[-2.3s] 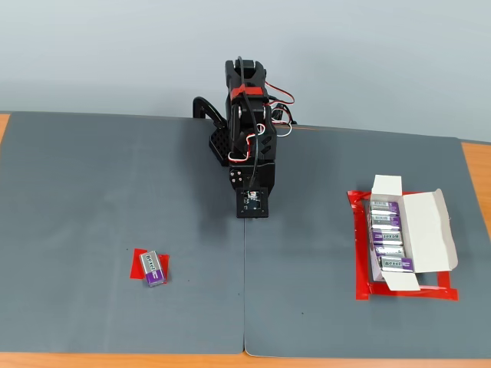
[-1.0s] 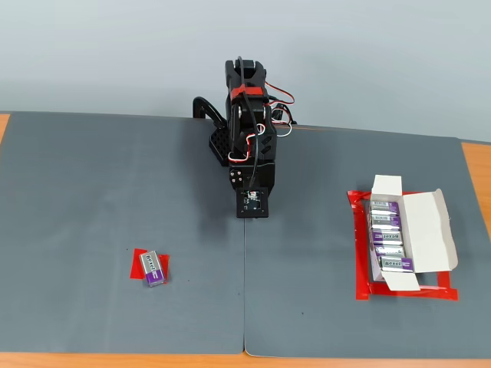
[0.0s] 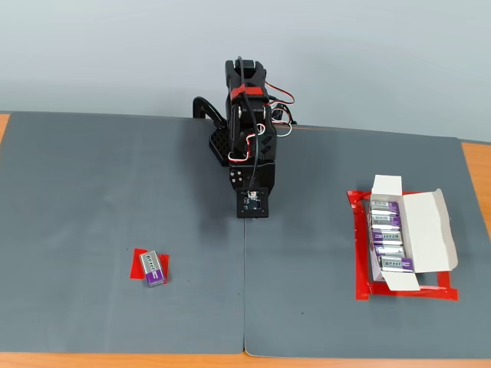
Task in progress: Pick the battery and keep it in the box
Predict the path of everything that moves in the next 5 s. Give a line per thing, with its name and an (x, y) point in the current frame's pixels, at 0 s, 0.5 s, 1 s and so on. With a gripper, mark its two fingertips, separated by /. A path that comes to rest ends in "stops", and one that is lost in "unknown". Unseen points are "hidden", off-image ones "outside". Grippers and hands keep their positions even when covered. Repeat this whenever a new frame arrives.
gripper: (251, 220)/(251, 220) (252, 223)/(252, 223) (220, 237)/(220, 237) (173, 244)/(173, 244) (156, 259)/(155, 259) (158, 261)/(130, 264) (167, 259)/(139, 263) (166, 263)/(138, 267) (167, 264)/(140, 268) (163, 270)/(136, 274) (161, 268)/(133, 272)

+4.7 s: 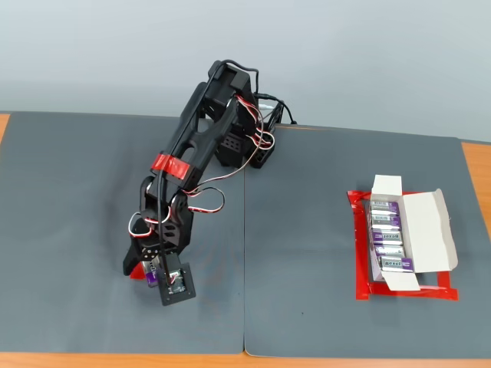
silver and purple 9V battery: (153, 268) (153, 268) (154, 268) (163, 268) (181, 266) (270, 257) (354, 229) (377, 217) (386, 219) (392, 222) (390, 228)
gripper: (163, 270)/(135, 274) (161, 268)/(133, 272) (161, 268)/(149, 270) (160, 268)/(149, 270) (176, 269)/(164, 269) (270, 261)/(259, 264) (363, 228)/(358, 236) (382, 210)/(381, 218) (384, 221)/(383, 229) (394, 221)/(394, 229) (389, 226)/(389, 234)

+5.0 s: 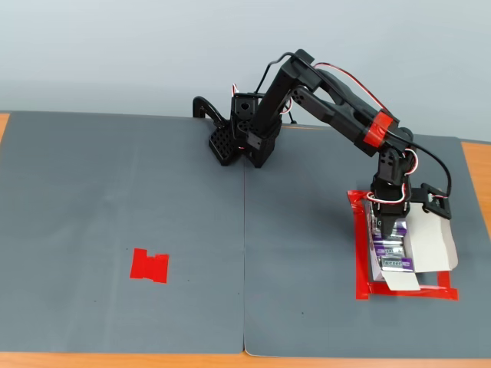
gripper: (389, 226)/(389, 234) (390, 226)/(390, 234) (394, 228)/(393, 239) (393, 226)/(393, 239) (394, 210)/(393, 213) (332, 196)/(331, 196) (271, 184)/(271, 184) (249, 215)/(249, 215) (245, 231)/(245, 231) (244, 219)/(244, 219) (249, 216)/(249, 216)

